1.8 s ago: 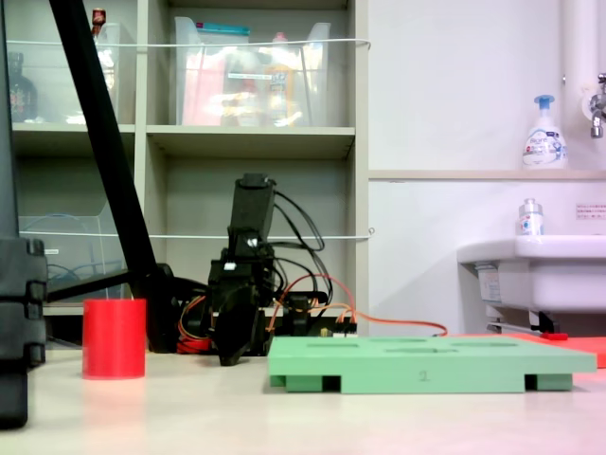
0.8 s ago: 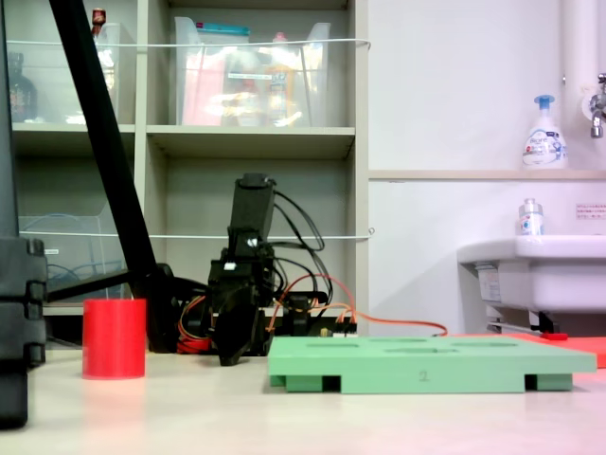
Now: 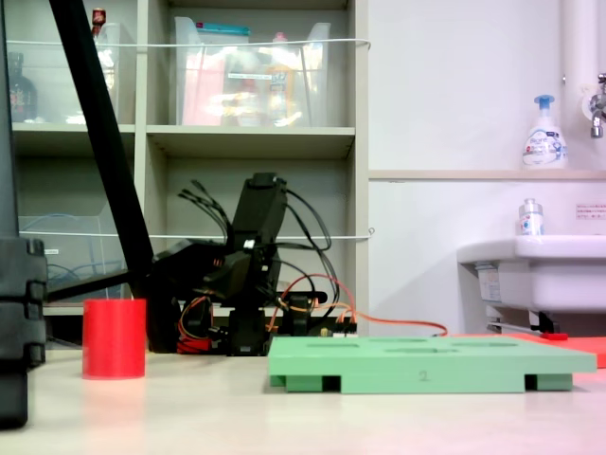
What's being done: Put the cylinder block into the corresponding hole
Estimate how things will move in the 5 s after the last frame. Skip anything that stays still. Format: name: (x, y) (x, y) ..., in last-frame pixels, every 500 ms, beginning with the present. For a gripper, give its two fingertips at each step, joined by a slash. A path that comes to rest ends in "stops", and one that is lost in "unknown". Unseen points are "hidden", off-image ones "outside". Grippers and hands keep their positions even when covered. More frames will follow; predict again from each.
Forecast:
red cylinder block: (115, 338) (115, 338) (115, 338) (115, 338) (112, 339) (118, 338) (185, 295) (267, 242) (337, 221) (365, 255) (389, 285)
black robot gripper: (205, 282)/(151, 262) (192, 330)/(135, 310) (174, 351)/(120, 334) (144, 345)/(104, 334) (132, 350)/(98, 339) (139, 349)/(100, 338) (188, 307)/(184, 299) (246, 254)/(288, 251) (308, 231)/(371, 232) (340, 263)/(395, 266) (369, 294)/(417, 295)

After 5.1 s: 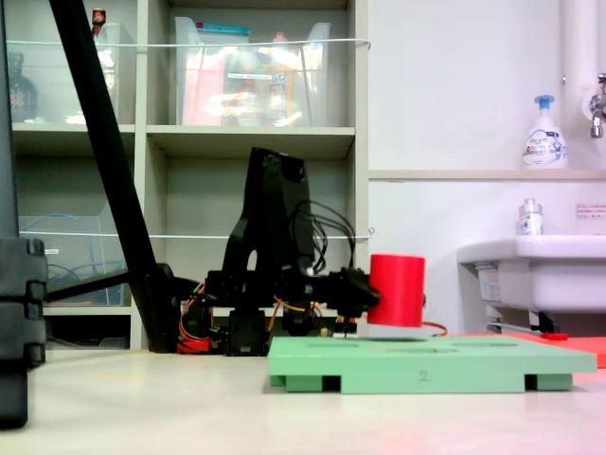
red cylinder block: (396, 290) (400, 306) (405, 313) (400, 325) (397, 333) stops
black robot gripper: (376, 299)/(422, 300) (381, 314)/(426, 316) (384, 323)/(430, 323) (373, 324)/(419, 320) (355, 318)/(404, 314) (350, 275)/(378, 273) (300, 270)/(304, 268) (234, 331)/(235, 328) (223, 360)/(223, 357) stops

